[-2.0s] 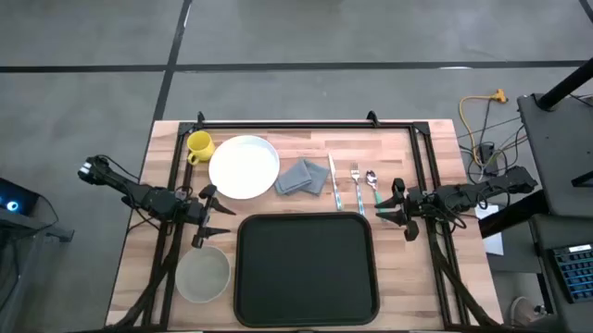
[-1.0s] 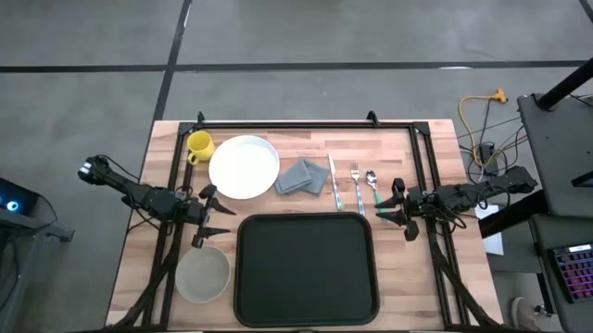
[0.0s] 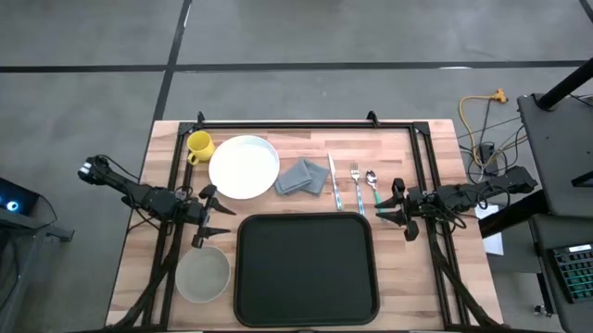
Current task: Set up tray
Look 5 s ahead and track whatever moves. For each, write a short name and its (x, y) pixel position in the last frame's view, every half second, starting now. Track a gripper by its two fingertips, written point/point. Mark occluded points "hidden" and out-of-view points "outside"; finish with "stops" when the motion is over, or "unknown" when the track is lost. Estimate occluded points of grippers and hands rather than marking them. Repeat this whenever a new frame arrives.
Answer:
robot's left gripper: (235, 215)/(231, 230) (235, 215)/(231, 230) (235, 215)/(231, 230) (235, 215)/(231, 230) (235, 215)/(231, 230) (235, 215)/(231, 230) (235, 215)/(232, 230) (235, 215)/(231, 230) (234, 200)/(234, 215) (239, 185)/(240, 199) (231, 169)/(235, 179)

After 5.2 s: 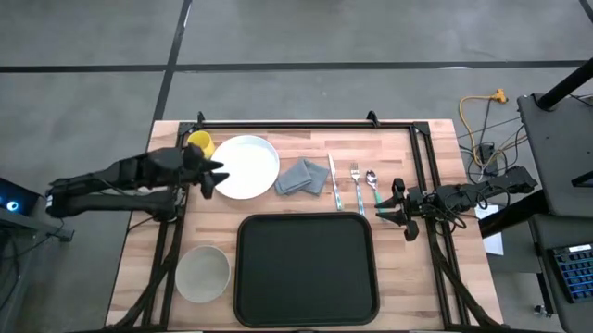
robot's left gripper: (226, 165)/(232, 173) (213, 150)/(223, 156) (210, 144)/(220, 147) (204, 141)/(215, 144) (207, 141)/(217, 144) (207, 142)/(218, 144) (209, 143)/(219, 146) (210, 147)/(220, 151) (210, 146)/(220, 150) (212, 148)/(219, 151) (216, 148)/(216, 148)

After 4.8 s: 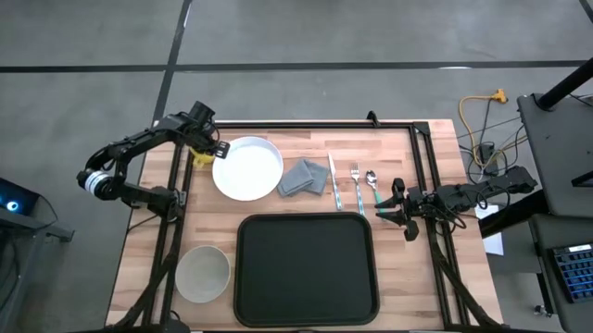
yellow mug: (203, 152) (202, 152) (209, 159) (220, 170) hidden hidden hidden hidden hidden hidden hidden
robot's left gripper: (215, 149)/(216, 149) (214, 144)/(214, 144) (211, 158)/(211, 158) (225, 175)/(225, 175) (236, 184)/(236, 184) (262, 220)/(262, 220) (266, 237)/(266, 237) (260, 239)/(260, 239) stops

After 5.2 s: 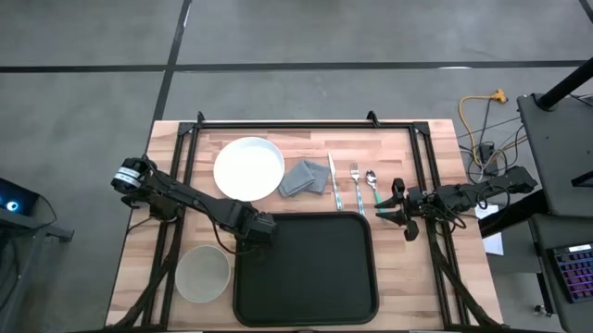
robot's left gripper: (257, 239)/(257, 240) (258, 239)/(258, 241) (259, 240)/(259, 241) (259, 239)/(259, 241) (253, 229)/(258, 245) (255, 228)/(261, 249) (264, 228)/(266, 251) (281, 238)/(274, 263) (275, 231)/(269, 256) (272, 204)/(272, 226) (280, 201)/(279, 224)

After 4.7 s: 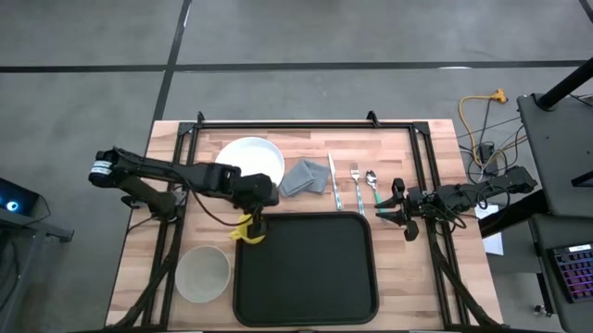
white plate: (249, 169) (249, 169) (249, 169) (249, 169) (249, 169) (249, 169) (248, 168) (248, 167) (248, 167) (251, 162) (264, 164)
robot's left gripper: (275, 203)/(275, 226) (286, 199)/(285, 222) (287, 198)/(287, 221) (285, 190)/(286, 213) (277, 179)/(282, 200) (271, 172)/(280, 192) (264, 172)/(272, 192) (271, 175)/(280, 193) (265, 178)/(275, 192) (271, 187)/(271, 187) (283, 179)/(283, 179)

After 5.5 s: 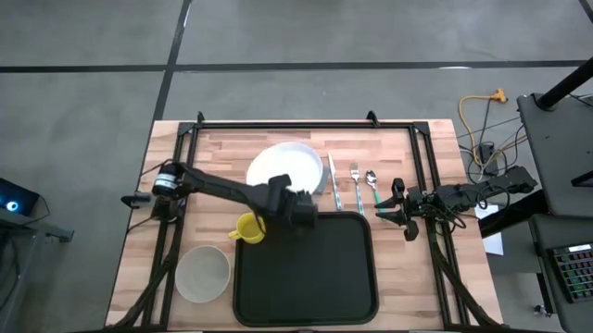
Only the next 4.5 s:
white plate: (284, 172) (303, 201) (314, 226) (313, 250) (308, 267) (294, 269) (283, 273) (279, 277) stops
robot's left gripper: (292, 203)/(292, 203) (298, 232)/(298, 232) (303, 258)/(303, 258) (299, 283)/(299, 283) (292, 304)/(292, 304) (278, 302)/(278, 302) (269, 314)/(269, 314) (264, 318)/(263, 321) (264, 316)/(263, 319) (263, 312)/(261, 320)

